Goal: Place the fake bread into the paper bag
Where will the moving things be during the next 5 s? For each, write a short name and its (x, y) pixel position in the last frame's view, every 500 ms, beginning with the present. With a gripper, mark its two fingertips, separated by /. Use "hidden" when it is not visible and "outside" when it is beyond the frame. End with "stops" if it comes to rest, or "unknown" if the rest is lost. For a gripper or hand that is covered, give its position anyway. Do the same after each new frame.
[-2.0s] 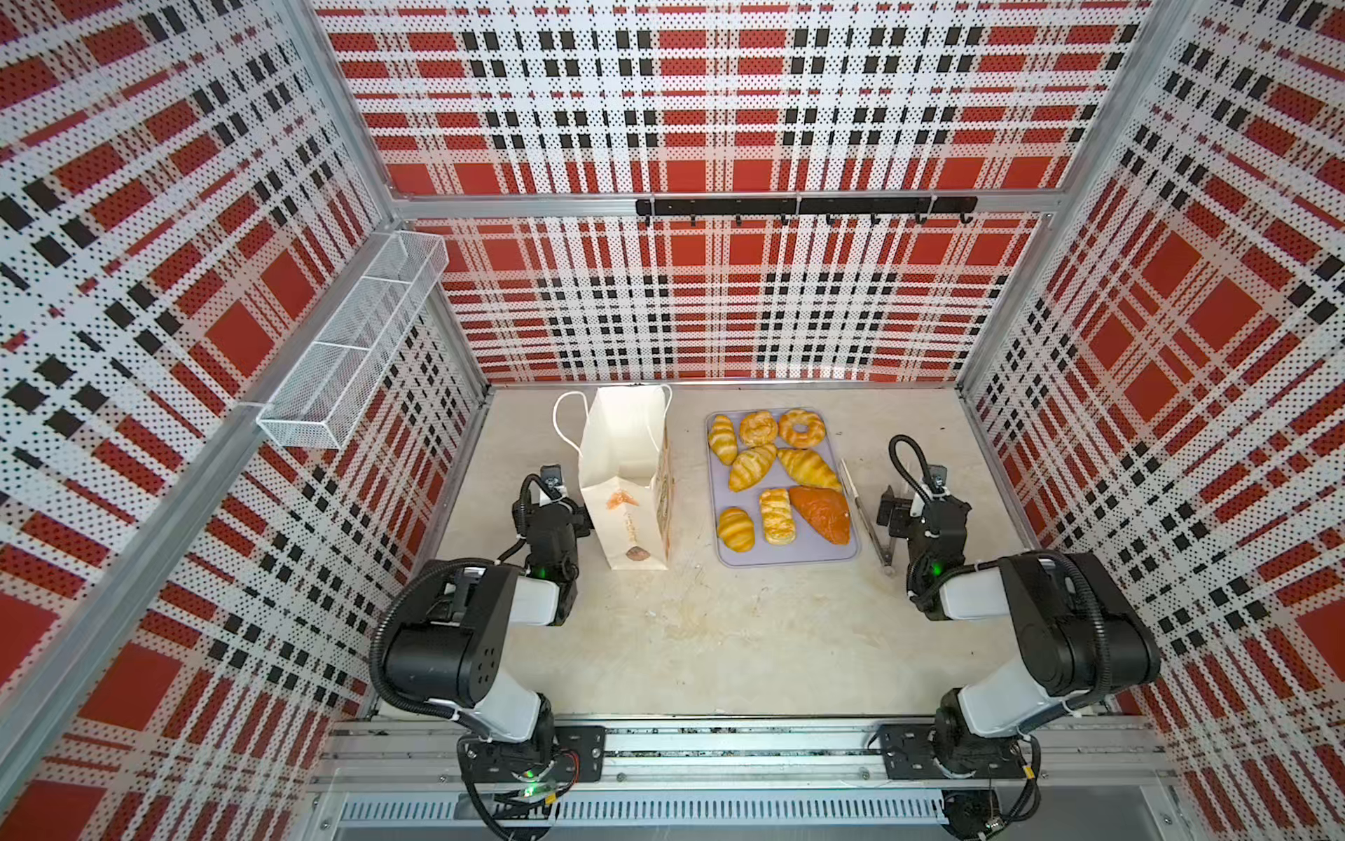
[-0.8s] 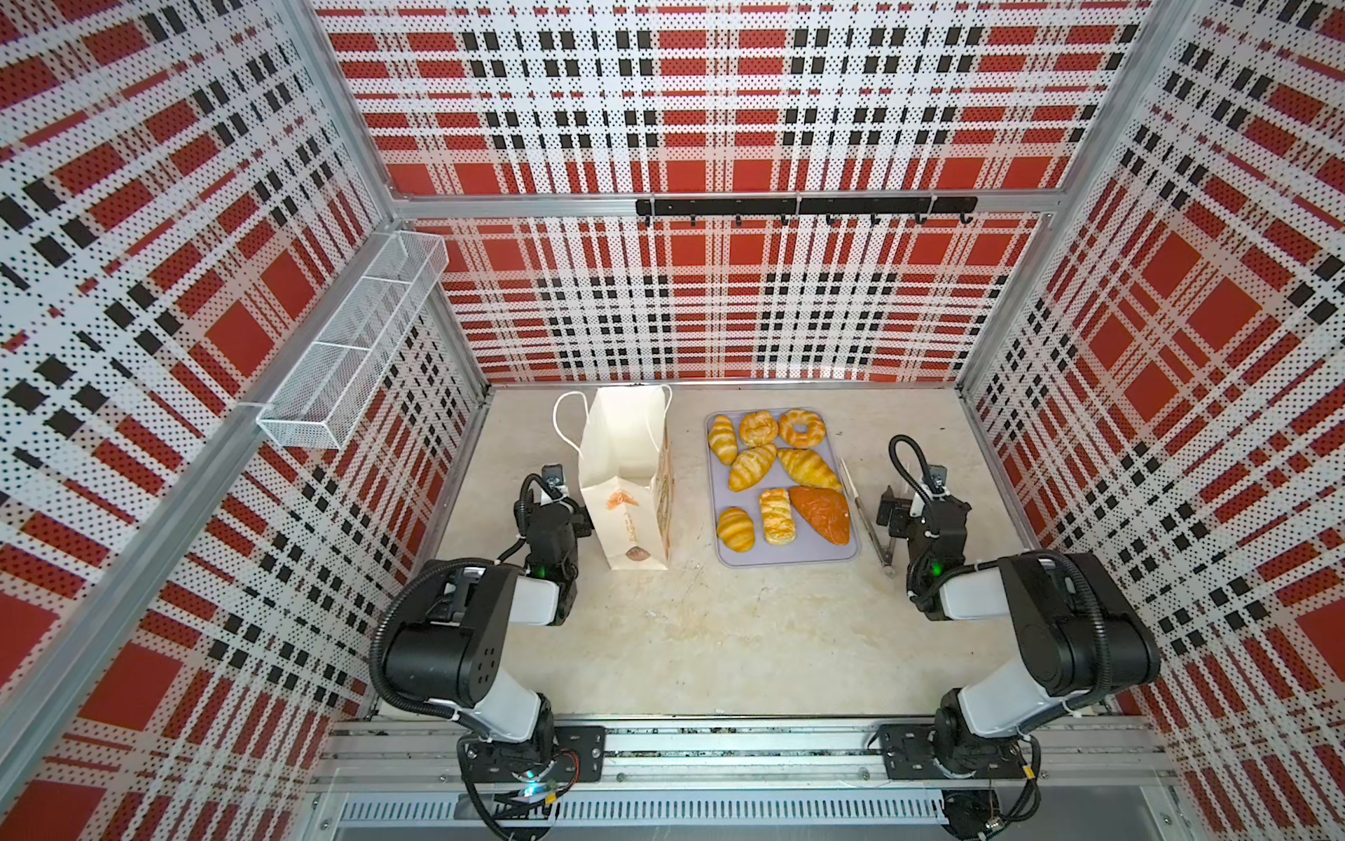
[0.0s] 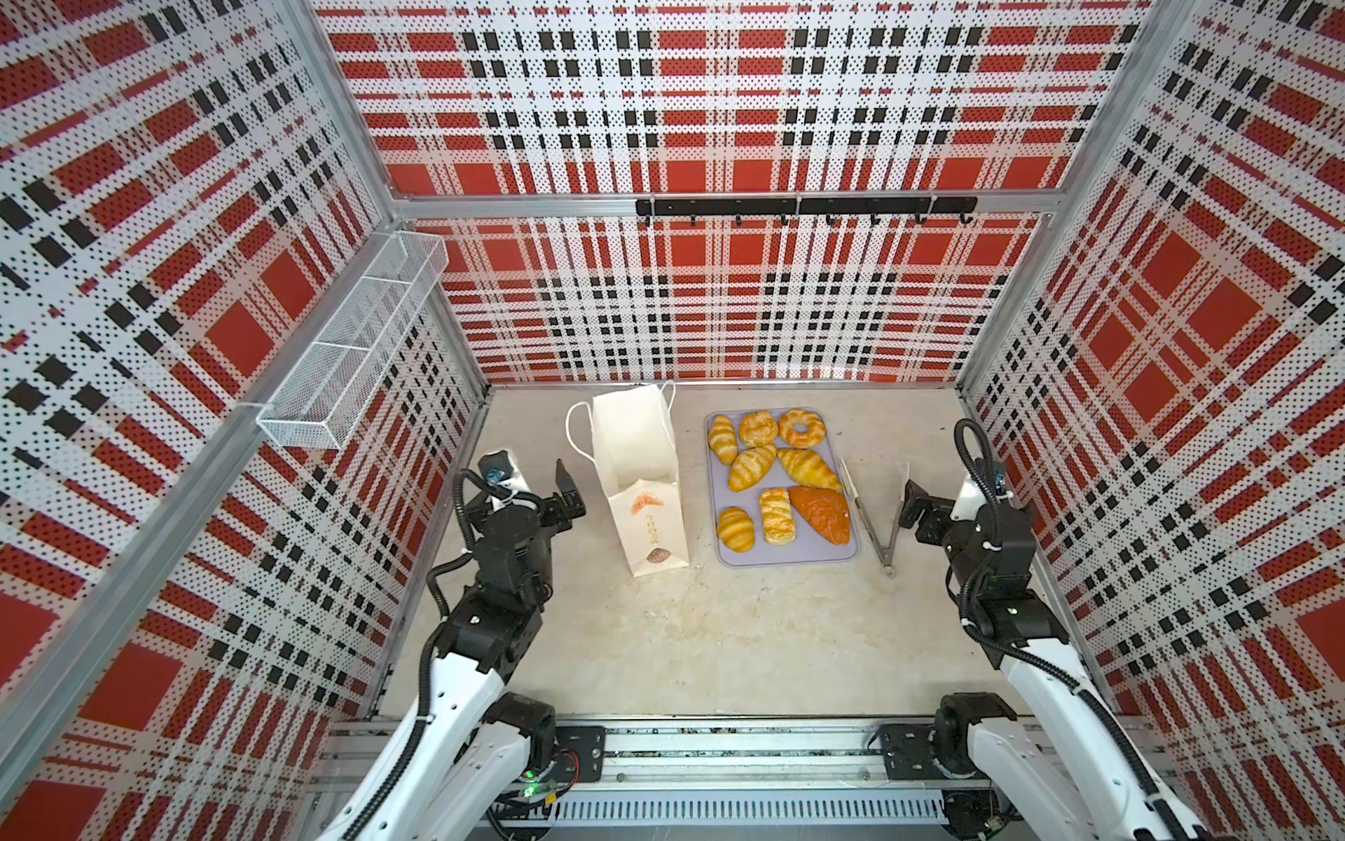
white paper bag: (641, 477) (641, 477) (641, 477) (640, 476) (639, 474) (636, 462) (630, 443) stops
robot's left gripper: (497, 482)/(559, 464) (525, 474)/(587, 460) (561, 473)/(608, 464) (580, 467)/(602, 462) (589, 459)/(590, 458) (586, 425)/(587, 425) (585, 411)/(586, 411) (570, 425)/(596, 412) (537, 447)/(591, 425) (558, 458)/(620, 448) (597, 455)/(660, 457)
robot's right gripper: (909, 485)/(964, 495) (893, 528)/(943, 540) (905, 533)/(959, 548) (907, 534)/(962, 550) (907, 530)/(963, 546) (906, 518)/(961, 534) (904, 521)/(955, 536) (900, 526)/(939, 540) (895, 524)/(928, 537) (886, 518)/(913, 529) (893, 526)/(899, 529)

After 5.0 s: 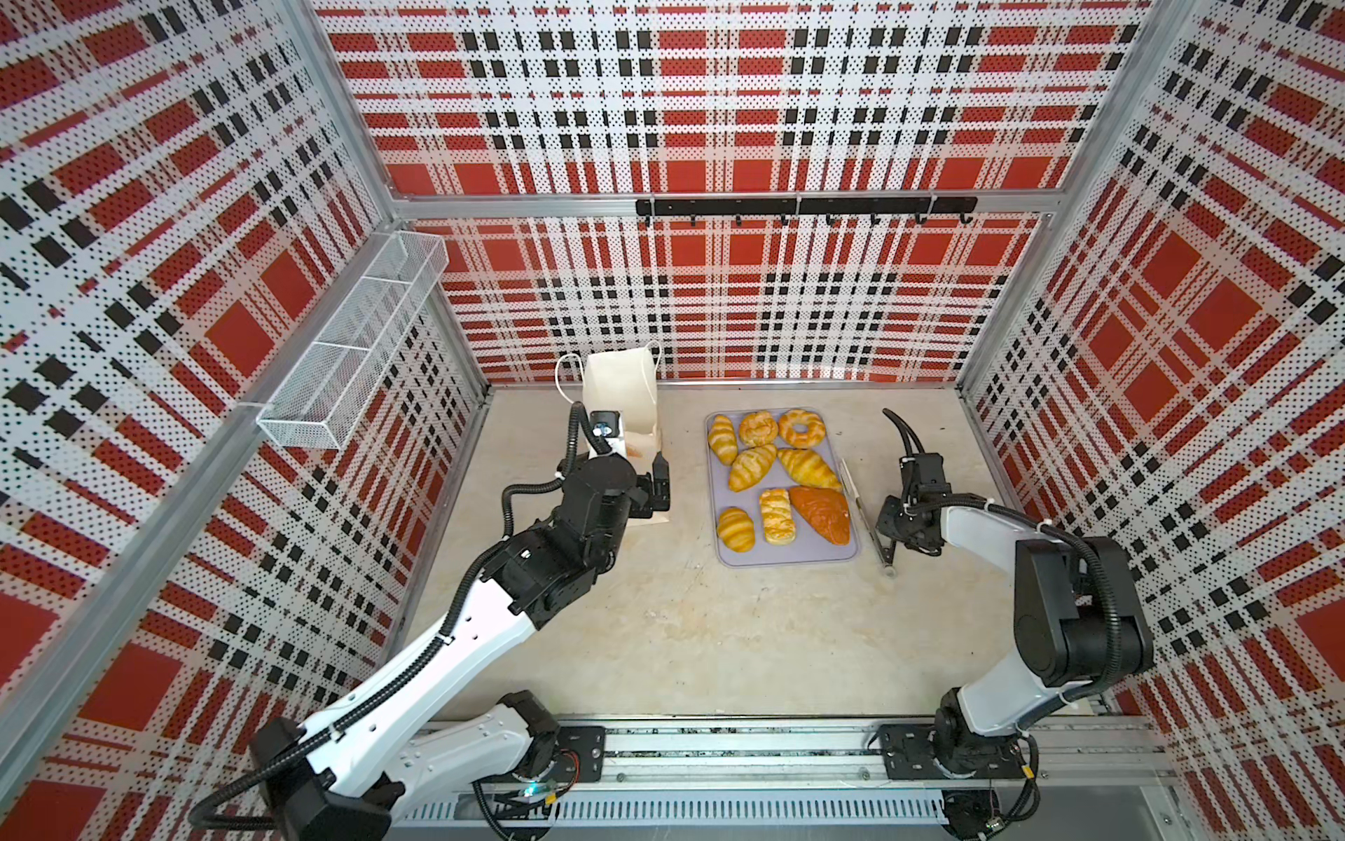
metal tongs with white tips: (878, 511) (883, 487) (862, 463) (843, 442) stops
robot's left gripper: (597, 455)/(660, 457) (651, 455)/(711, 470) (749, 451)/(799, 476) (794, 442)/(838, 461) (802, 430)/(833, 445) (813, 435)/(831, 444) (812, 424)/(826, 431) (822, 423)/(831, 429) (824, 424)/(829, 427) stops
robot's right gripper: (893, 526)/(899, 529) (909, 495)/(913, 496) (876, 480)/(879, 481) (849, 462)/(852, 463) (836, 462)/(837, 463) (833, 460)/(835, 461) (832, 461)/(834, 462) (830, 460)/(832, 462) (829, 461)/(831, 462) (831, 454)/(838, 459) (858, 460)/(870, 469)

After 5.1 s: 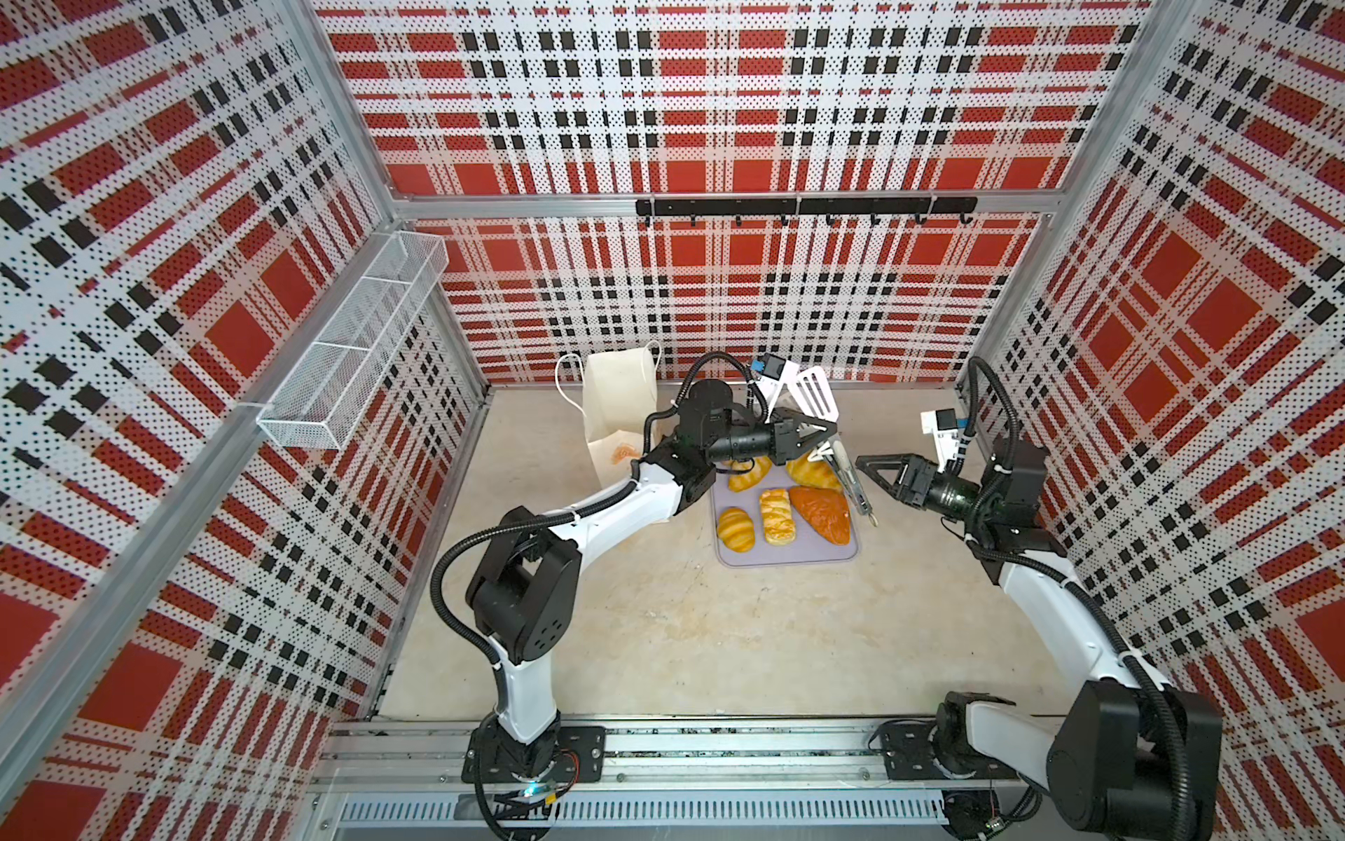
metal tongs with white tips: (834, 439) (840, 442) (846, 449) (851, 452) (851, 453) (850, 457) (853, 464) (864, 488) (861, 518) (855, 533) (852, 540)
robot's left gripper: (834, 427)/(836, 428) (844, 435)/(846, 436) (851, 442)/(853, 444) (855, 443)/(857, 445) (858, 442)/(859, 443) (852, 443)/(855, 446) (816, 442)/(825, 450) (789, 450)/(813, 465) (759, 473)/(798, 493) (730, 503)/(776, 527) (685, 515)/(736, 538)
robot's right gripper: (859, 462)/(868, 468) (846, 472)/(851, 474) (831, 472)/(834, 475) (830, 470)/(832, 473) (831, 469)/(832, 471) (829, 471)/(832, 474) (832, 474)/(844, 480) (845, 501)/(873, 504) (847, 540)/(882, 532) (854, 561)/(887, 547) (860, 578)/(891, 560)

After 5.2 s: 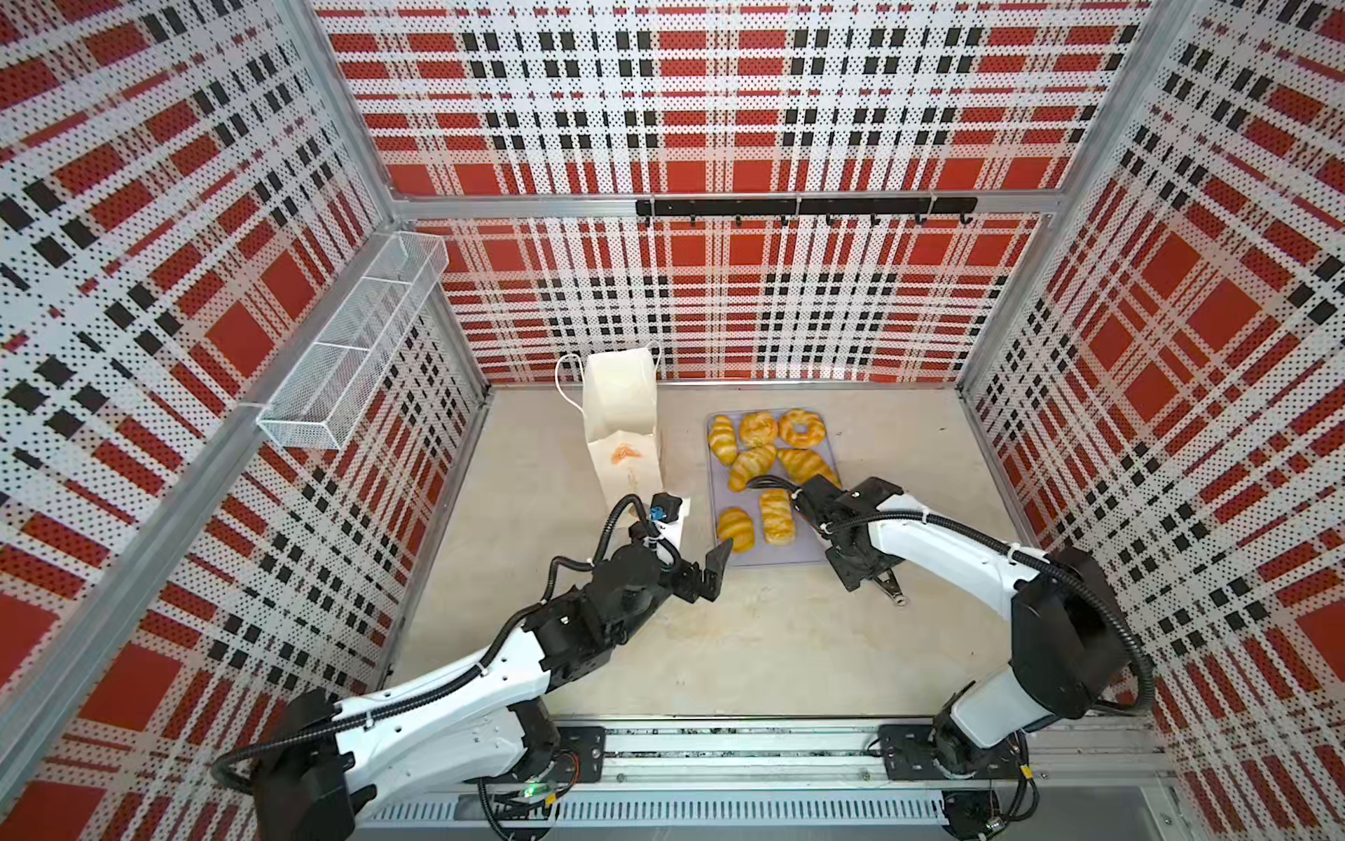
robot's left gripper: (678, 520)/(729, 542) (642, 527)/(698, 542) (537, 485)/(601, 476) (544, 453)/(599, 441) (568, 440)/(604, 431) (577, 432)/(608, 423) (602, 428)/(616, 424) (615, 432)/(633, 427) (599, 437)/(636, 427) (587, 478)/(642, 469) (592, 509)/(649, 509)

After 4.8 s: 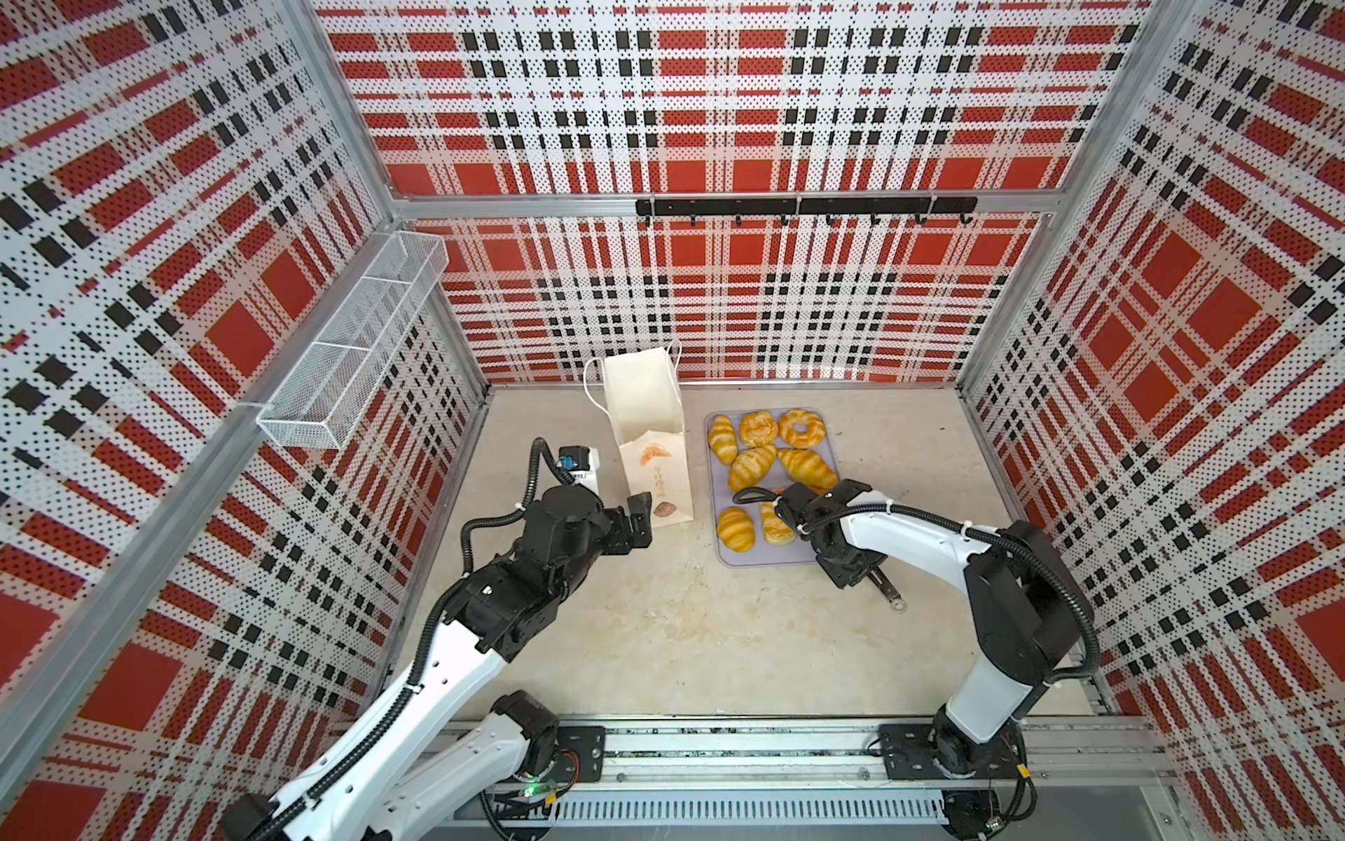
metal tongs with white tips: (849, 547) (851, 544) (853, 540) (850, 530) (837, 514) (810, 489) (768, 470) (710, 450) (696, 439) stops
triangular orange bread: hidden hidden hidden hidden (788, 456) (751, 418) (696, 390) (633, 378) (633, 374) (638, 378) (633, 389)
robot's left gripper: (592, 501)/(648, 499) (591, 517)/(648, 518) (604, 529)/(661, 534) (602, 539)/(659, 542) (599, 549)/(654, 547) (596, 560)/(648, 552) (600, 566)/(650, 555) (600, 570)/(650, 560) (601, 568)/(651, 558) (608, 572)/(659, 567) (612, 566)/(665, 565)
robot's right gripper: (862, 570)/(874, 559) (863, 568)/(874, 559) (865, 562)/(875, 555) (860, 556)/(870, 551) (838, 535)/(847, 530) (806, 505)/(815, 500) (756, 484)/(765, 478) (704, 465)/(712, 458) (698, 453)/(706, 447) (698, 447)/(710, 438) (697, 449)/(718, 434)

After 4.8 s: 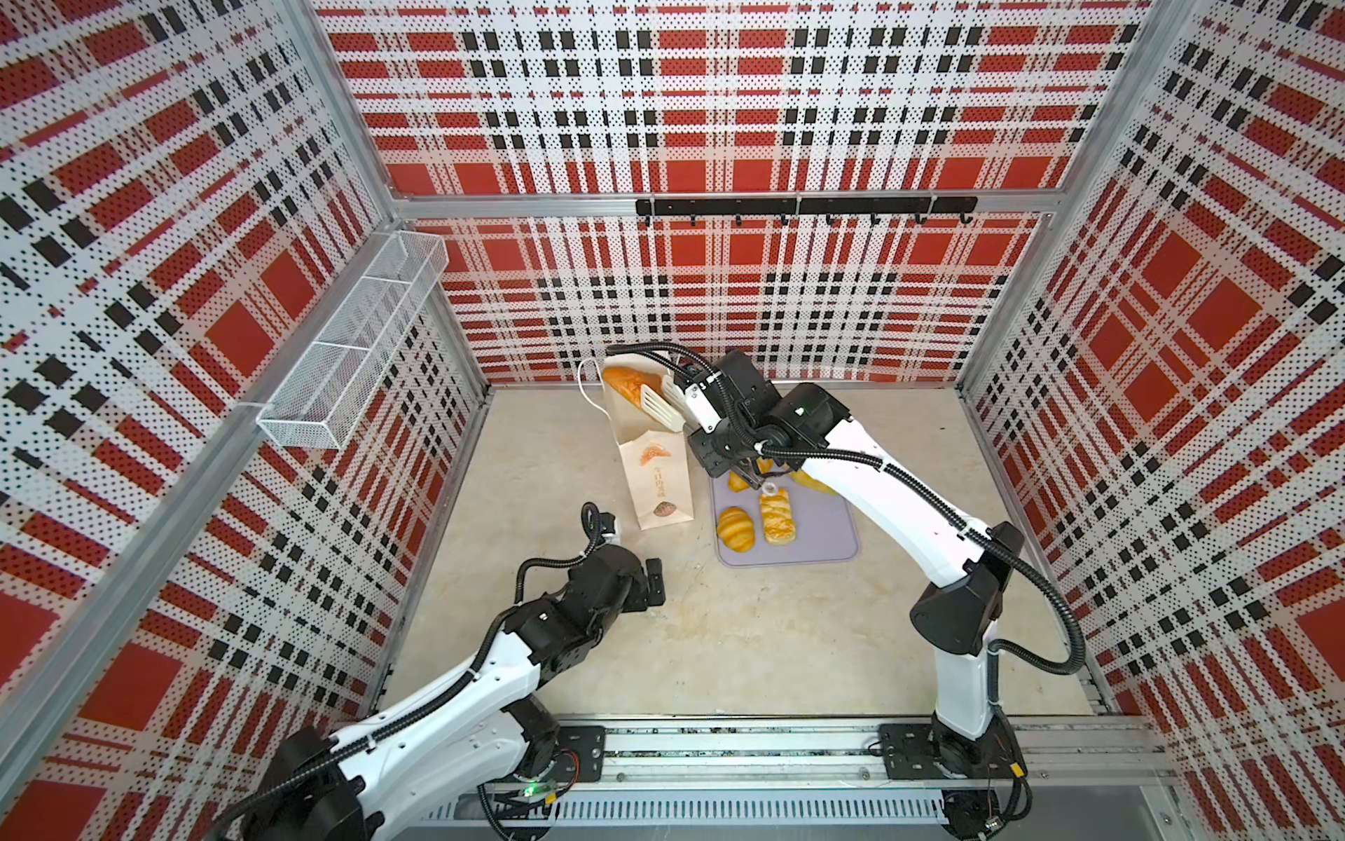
metal tongs with white tips: (698, 435) (704, 431) (738, 437) (808, 485) (829, 535) (821, 542) stops
robot's left gripper: (607, 569)/(659, 565) (620, 567)/(673, 570) (649, 574)/(704, 591) (681, 572)/(733, 597) (691, 570)/(742, 593) (687, 562)/(738, 582) (687, 564)/(738, 585) (692, 569)/(742, 592) (708, 572)/(757, 600) stops
robot's right gripper: (696, 450)/(715, 437) (700, 447)/(722, 431) (734, 449)/(758, 431) (826, 507)/(852, 495) (820, 559)/(848, 550) (803, 577)/(830, 566) (798, 580)/(827, 567) (819, 574)/(844, 563) (820, 574)/(851, 561) (807, 568)/(835, 556) (818, 564)/(835, 556)

